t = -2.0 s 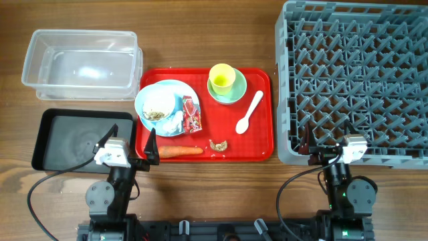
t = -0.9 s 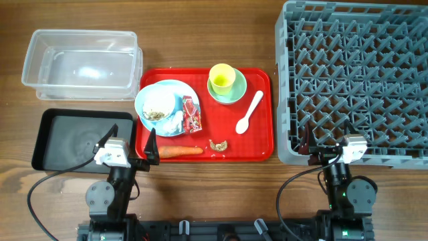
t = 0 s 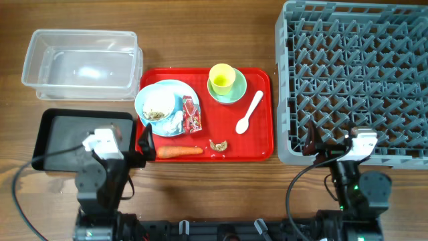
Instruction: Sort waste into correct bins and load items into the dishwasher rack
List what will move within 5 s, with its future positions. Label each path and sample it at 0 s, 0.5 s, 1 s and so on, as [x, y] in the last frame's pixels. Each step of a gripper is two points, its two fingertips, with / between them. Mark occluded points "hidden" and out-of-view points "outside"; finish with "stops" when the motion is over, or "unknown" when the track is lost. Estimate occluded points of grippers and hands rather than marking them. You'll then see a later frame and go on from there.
small light blue bowl: [158, 103] [158, 103] [158, 103] [158, 103] [158, 104] [157, 105] [142, 114] [112, 123] [103, 120] stops
rice and food scraps: [157, 107] [157, 107] [157, 107] [157, 107] [157, 108] [156, 109] [140, 118] [109, 130] [100, 139] stops
robot's left gripper: [115, 125]/[149, 125] [112, 120]/[147, 112] [120, 99]/[154, 93] [165, 94]/[190, 93] [178, 101]/[178, 101] [174, 102]/[174, 102] [154, 110]/[154, 109] [114, 110]/[114, 110] [97, 109]/[97, 109] stops
robot's right gripper: [311, 122]/[348, 122] [307, 118]/[342, 121] [301, 116]/[335, 120] stops

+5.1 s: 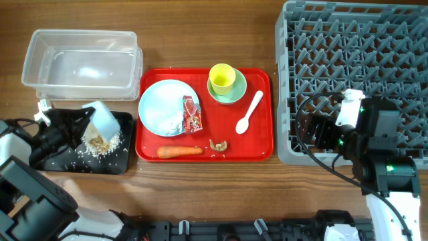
small light blue bowl: [102, 119] [99, 116] [108, 115] [152, 107] [212, 117] [221, 123] stops
robot's left gripper: [95, 109]/[95, 109] [91, 107]/[91, 107] [96, 107]/[96, 107] [162, 99]/[162, 99] [230, 124]/[230, 124] [225, 121]/[238, 126] [167, 113]/[183, 112] [172, 130]/[172, 130] [114, 74]/[115, 74] [124, 86]/[145, 77] [164, 112]/[183, 107]

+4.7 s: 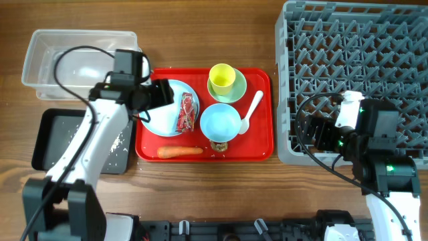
red snack wrapper: [187, 112] [187, 112] [181, 111] [118, 68] [111, 60] stops
yellow cup: [222, 78] [222, 78] [222, 78] [222, 78] [222, 78] [222, 78] [221, 78] [219, 78] [237, 72] [252, 75] [265, 82]
robot's left gripper: [151, 100]/[173, 94] [174, 114]/[186, 112] [177, 118]/[177, 118] [105, 61]/[105, 61] [98, 81]/[111, 72] [186, 66]/[200, 66] [203, 72]/[215, 72] [208, 74]/[208, 74] [222, 67]/[222, 67] [250, 78]/[250, 78] [253, 80]/[253, 80]
robot's right gripper: [301, 121]/[335, 124] [301, 121]/[335, 124] [301, 121]/[335, 124] [301, 121]/[335, 124] [297, 118]/[330, 121] [293, 119]/[324, 123] [293, 119]/[324, 123] [293, 120]/[324, 123] [283, 91]/[311, 86] [266, 108]/[279, 88] [267, 104]/[278, 84]

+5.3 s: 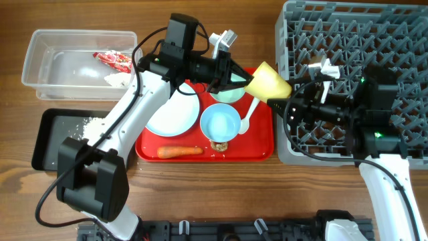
yellow cup: [267, 84] [282, 90] [348, 84] [400, 109] [403, 118] [397, 123] [399, 123] hidden hidden hidden [397, 123]
light green bowl: [227, 85] [227, 85] [227, 85] [227, 85] [227, 85] [227, 85] [235, 78] [262, 58] [288, 37] [305, 23] hidden
robot's left gripper: [255, 82]/[255, 82] [239, 90]/[249, 84] [162, 103]/[180, 98] [144, 97]/[162, 91] [144, 97]/[162, 91] [141, 100]/[163, 94] [93, 111]/[125, 88] stops
robot's right gripper: [268, 101]/[278, 85] [273, 98]/[285, 90] [341, 95]/[364, 102] [398, 108]/[417, 124] [398, 104]/[424, 131] [347, 69]/[375, 83] [241, 79]/[269, 77] [244, 84]/[250, 85] [253, 75]/[253, 75] [394, 21]/[394, 21] outside

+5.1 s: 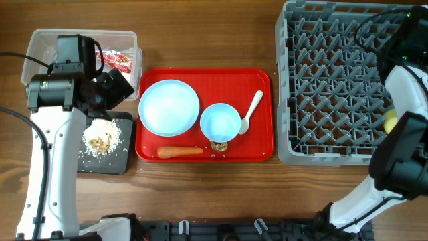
small light blue bowl: [220, 123] [220, 123] [220, 123] [220, 123] [220, 123] hidden hidden [376, 29] [359, 36] [348, 42] [348, 42]
robot's right gripper: outside outside [381, 67]/[392, 66] [284, 64]/[307, 59] [228, 118]/[237, 115] [245, 96]/[245, 96] [382, 1]/[383, 1] [398, 25]/[399, 25] [352, 51]/[367, 46] [316, 37]/[349, 33] [237, 102]/[262, 102]

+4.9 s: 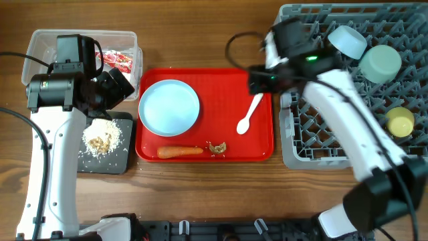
white plastic spoon: [249, 113] [249, 113] [246, 111] [256, 109] [297, 96] [295, 113] [291, 112] hidden hidden [291, 112] [291, 112]
light blue plate: [169, 108] [169, 108] [169, 108] [169, 108] [169, 108] [169, 108] [169, 108] [183, 109] [234, 78] [304, 35] [366, 28]
robot's right gripper: [246, 87]/[272, 86] [234, 118]/[257, 121] [243, 111]/[248, 111] [247, 112]/[249, 112] [298, 94]/[301, 94] [293, 109]/[308, 107] [217, 88]/[233, 82] [202, 112]/[207, 110] [245, 91]/[245, 91] [358, 35]/[358, 35] [368, 37]/[368, 37]

